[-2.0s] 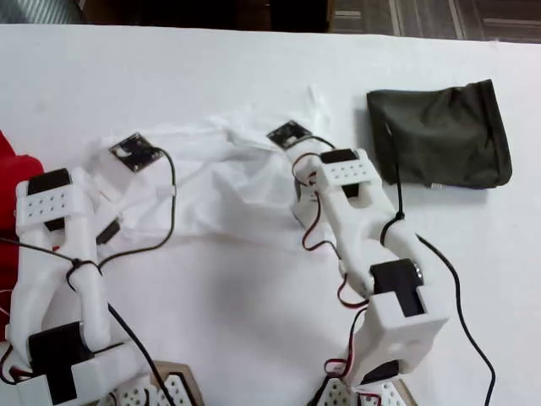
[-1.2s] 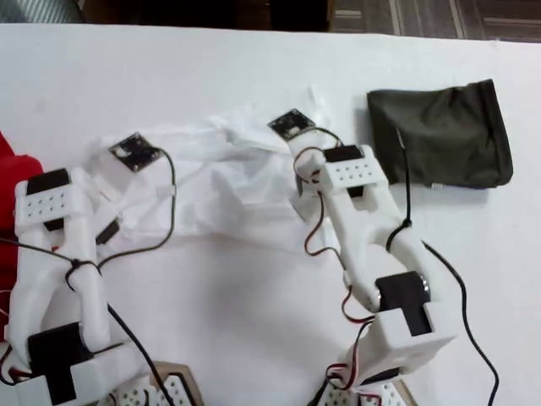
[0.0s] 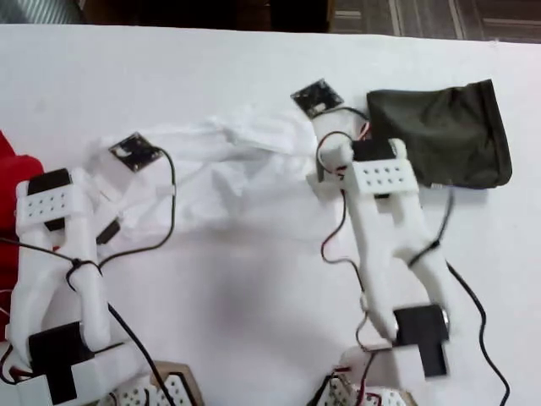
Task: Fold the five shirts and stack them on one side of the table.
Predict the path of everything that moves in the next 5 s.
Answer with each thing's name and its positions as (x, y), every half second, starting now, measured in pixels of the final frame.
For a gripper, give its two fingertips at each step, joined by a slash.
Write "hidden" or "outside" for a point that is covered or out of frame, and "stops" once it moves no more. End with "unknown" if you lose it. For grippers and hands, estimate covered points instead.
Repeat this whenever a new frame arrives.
white printed T-shirt: (219, 176) (221, 162) (220, 166) (216, 213) (206, 215) (206, 215) (206, 215) (206, 215) (206, 215) (208, 214) (213, 209)
left gripper: (104, 200)/(108, 205) (89, 180)/(95, 185) (70, 188)/(78, 194) (70, 216)/(80, 220) (72, 222)/(81, 228) (74, 223)/(83, 229) stops
right gripper: (322, 173)/(330, 171) (336, 144)/(344, 140) (371, 128)/(384, 125) (403, 128)/(418, 124) (289, 225)/(311, 215) (249, 251)/(272, 234) (235, 265)/(257, 249) (240, 268)/(254, 258) (245, 271)/(252, 266) (251, 258)/(258, 253) (266, 233)/(273, 229)

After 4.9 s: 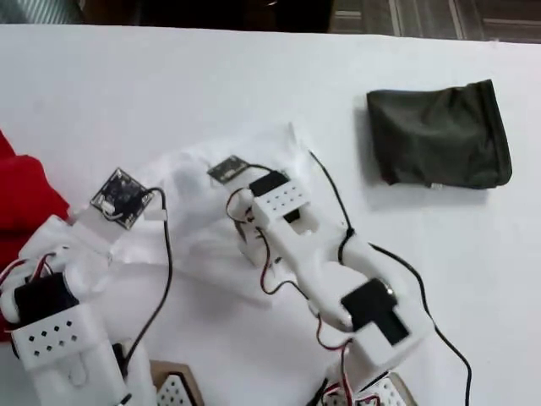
white printed T-shirt: (210, 213) (227, 193) (242, 173) (256, 165) (282, 212) (282, 250) (280, 259) (277, 263) (262, 239) (238, 182) (231, 144)
left gripper: (74, 223)/(83, 229) (84, 205)/(92, 211) (87, 186)/(96, 191) (71, 171)/(81, 176) (68, 197)/(79, 204) (49, 215)/(61, 224) (47, 206)/(59, 216) (46, 209)/(58, 219) (48, 174)/(59, 182) (60, 89)/(69, 93) (78, 39)/(86, 43)
right gripper: (256, 248)/(263, 243) (306, 176)/(314, 172) (351, 111)/(361, 108) (379, 86)/(393, 82) (422, 122)/(439, 112) (451, 191)/(471, 179) (448, 211)/(467, 199) (446, 222)/(465, 210) (416, 152)/(432, 143) (363, 30)/(375, 27) (346, 5)/(356, 2)

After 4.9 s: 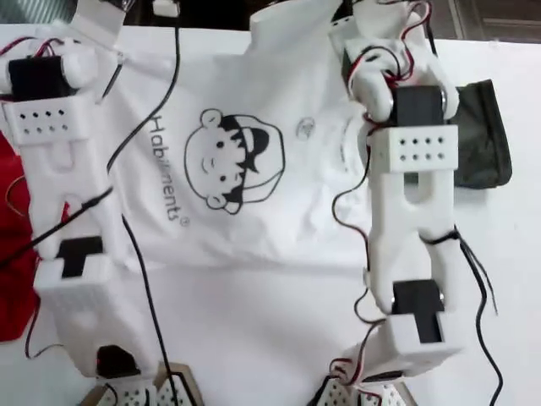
white printed T-shirt: (231, 146) (231, 134) (237, 127) (237, 157) (238, 176) (238, 185) (237, 192) (237, 197) (237, 199) stops
left gripper: (76, 41)/(85, 45) (84, 34)/(92, 38) (96, 36)/(103, 40) (117, 93)/(124, 98) (131, 130)/(136, 133) (136, 162)/(141, 166) (136, 187)/(141, 191) (135, 203)/(141, 207) (131, 199)/(141, 204) (120, 184)/(136, 191) (111, 166)/(129, 173)
right gripper: (347, 5)/(357, 3) (344, 4)/(354, 1) (337, 4)/(346, 2) (337, 74)/(344, 71) (339, 106)/(345, 104) (340, 128)/(347, 126) (349, 189)/(357, 186) (352, 239)/(362, 235) (343, 236)/(358, 231) (339, 201)/(360, 195) (327, 168)/(350, 161)

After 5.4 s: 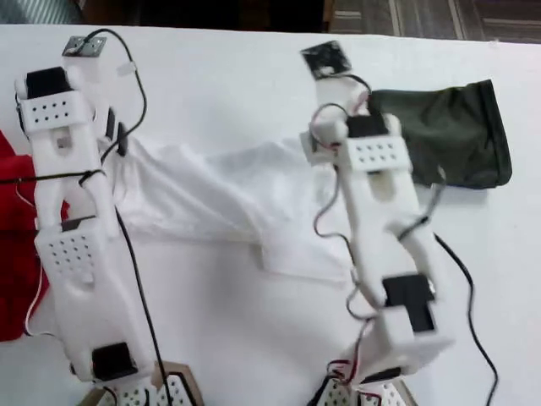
left gripper: (106, 150)/(123, 156) (132, 163)/(147, 173) (129, 163)/(141, 170) (126, 163)/(136, 168) (123, 162)/(130, 166) (107, 160)/(116, 164) (92, 158)/(101, 163) (94, 180)/(102, 184) (108, 222)/(115, 225) (97, 226)/(105, 229) (92, 213)/(100, 217)
right gripper: (314, 142)/(335, 136) (293, 151)/(312, 145) (292, 147)/(309, 142) (290, 143)/(306, 138) (288, 140)/(303, 135) (300, 129)/(314, 126) (311, 119)/(325, 116) (302, 127)/(316, 122) (291, 173)/(306, 165) (303, 209)/(319, 202) (290, 211)/(306, 203)

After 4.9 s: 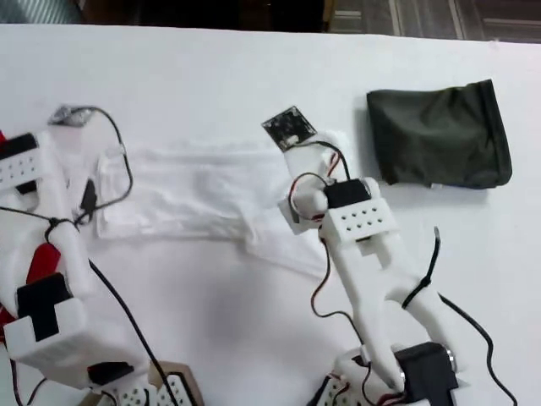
white printed T-shirt: (234, 198) (234, 198) (234, 198) (234, 198) (235, 197) (237, 195) (238, 194) (237, 194) (236, 192) (232, 186) (224, 179)
left gripper: (81, 212)/(90, 216) (126, 218)/(133, 222) (129, 228)/(136, 232) stops
right gripper: (290, 207)/(306, 199) (300, 224)/(314, 217) (331, 222)/(345, 216) (314, 209)/(329, 202) (308, 224)/(322, 217) (334, 216)/(347, 210) (338, 213)/(349, 208) (309, 237)/(317, 232) (289, 250)/(295, 244) (302, 211)/(308, 206) (298, 171)/(304, 166)

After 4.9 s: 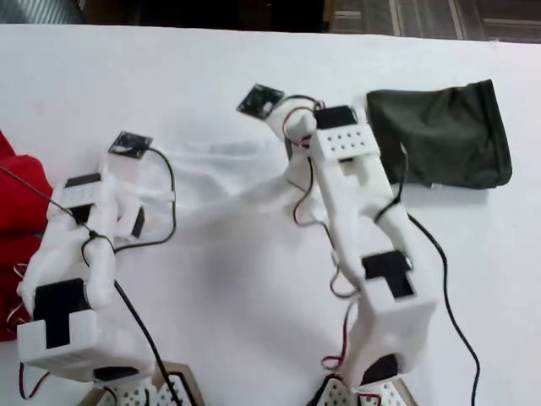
right gripper: (295, 177)/(301, 171) (309, 150)/(315, 145) (325, 119)/(339, 109) (309, 168)/(326, 155) (299, 199)/(316, 186) (290, 213)/(305, 201) (278, 206)/(288, 198) (272, 181)/(279, 176) (265, 161)/(272, 156) (262, 153)/(270, 147) (265, 156)/(279, 146)

